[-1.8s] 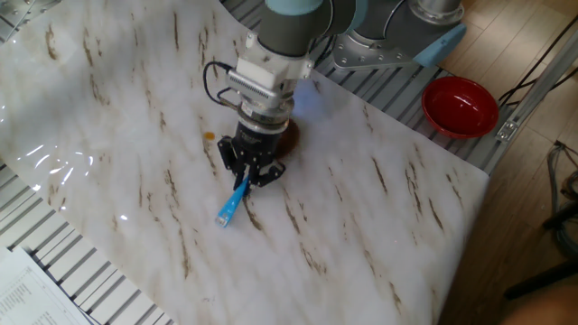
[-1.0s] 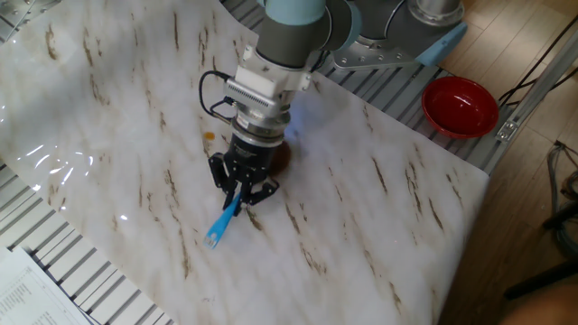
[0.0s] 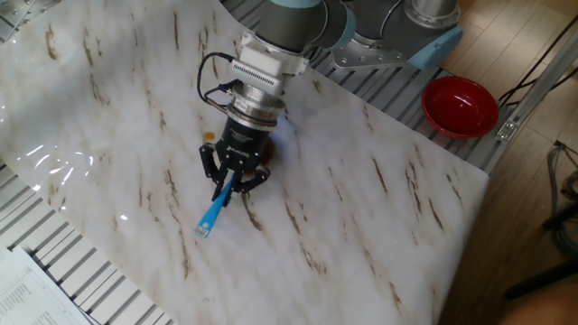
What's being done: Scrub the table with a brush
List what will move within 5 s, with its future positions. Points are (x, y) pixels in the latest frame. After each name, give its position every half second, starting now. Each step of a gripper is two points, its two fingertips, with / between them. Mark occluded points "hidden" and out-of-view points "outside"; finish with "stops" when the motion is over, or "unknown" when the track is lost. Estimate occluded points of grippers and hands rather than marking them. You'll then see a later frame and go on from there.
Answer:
blue-handled scrub brush: (235, 182) (221, 176) (207, 171) (202, 173) (208, 174) (223, 169) (228, 163) (231, 155) (235, 151) (203, 137) (187, 141)
gripper: (222, 201)/(221, 201) (210, 194)/(210, 194) (192, 187)/(191, 186) (185, 190)/(185, 190) (197, 194)/(197, 193) (211, 191)/(210, 191) (216, 184)/(216, 184) (216, 177)/(216, 177) (218, 173)/(217, 173) (186, 159)/(185, 159) (169, 162)/(168, 162)

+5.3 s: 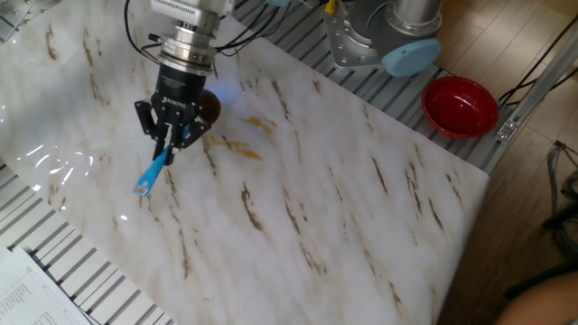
blue-handled scrub brush: (178, 143) (183, 144) (192, 150) (205, 153) (215, 154) (217, 154) (217, 154) (217, 154) (217, 154) (218, 154) (222, 153)
gripper: (163, 162)/(162, 162) (166, 163)/(166, 163) (175, 170)/(174, 169) (200, 175)/(182, 169) (217, 174)/(187, 164) (220, 173)/(191, 163) (214, 174)/(187, 162) (210, 173)/(184, 161) (214, 163)/(193, 152) (224, 148)/(205, 137) (227, 147)/(208, 135)

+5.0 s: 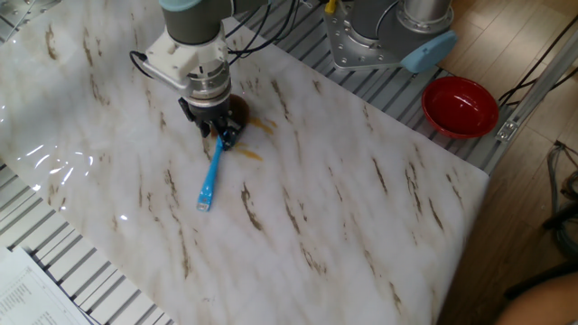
blue-handled scrub brush: (222, 153) (211, 148) (208, 151) (209, 153) (214, 153) stops
gripper: (227, 147)/(208, 135) (214, 145)/(214, 144) (212, 149)/(211, 148) (213, 151)/(212, 150) (221, 157)/(207, 148) (225, 159)/(208, 149) (228, 154)/(212, 144) (231, 151)/(213, 140) (230, 152)/(212, 141) (228, 155)/(210, 145) (223, 163)/(204, 153)

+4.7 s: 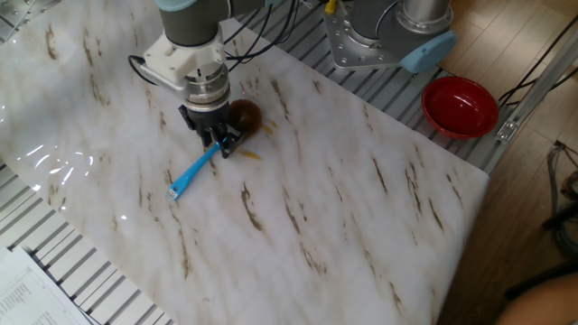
gripper: (227, 156)/(209, 146) (219, 169)/(200, 159) (217, 172)/(195, 162) (219, 160)/(197, 150) (222, 145)/(202, 136) (217, 151)/(198, 142) (220, 153)/(199, 144) (220, 155)/(196, 145) (200, 177)/(180, 167) (197, 178)/(181, 169) (204, 167)/(188, 158)

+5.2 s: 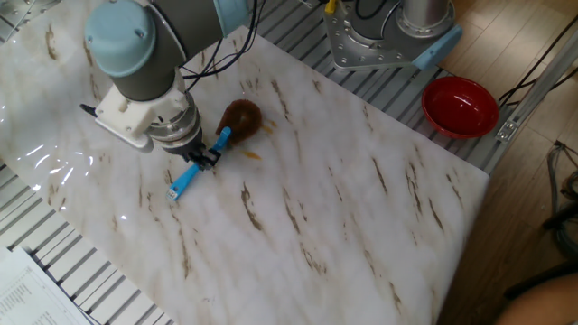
blue-handled scrub brush: (216, 150) (215, 149) (215, 148) (217, 154) (216, 169) (219, 179) (226, 185) (220, 179) (214, 174) (219, 176) (225, 177)
gripper: (205, 167)/(190, 159) (204, 175)/(191, 167) (196, 168)/(196, 168) (201, 173)/(201, 172) (198, 190)/(197, 189) (204, 200)/(203, 200) (209, 204)/(208, 204) (202, 199)/(201, 199) (190, 189)/(190, 189) (203, 196)/(203, 196) (215, 200)/(214, 200)

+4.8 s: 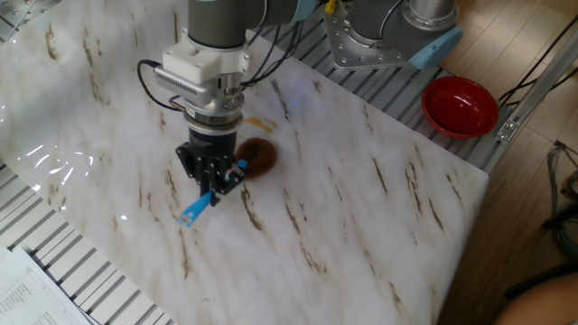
blue-handled scrub brush: (228, 181) (220, 171) (201, 153) (194, 156) (210, 170) (221, 167) (207, 153) (197, 143) (214, 141) (220, 132) (226, 123)
gripper: (210, 200)/(210, 200) (208, 193)/(208, 193) (183, 171)/(182, 170) (175, 172)/(174, 172) (189, 190)/(188, 189) (204, 187)/(204, 187) (188, 171)/(188, 171) (184, 163)/(183, 163) (198, 161)/(197, 160) (200, 146)/(200, 146) (207, 139)/(207, 139)

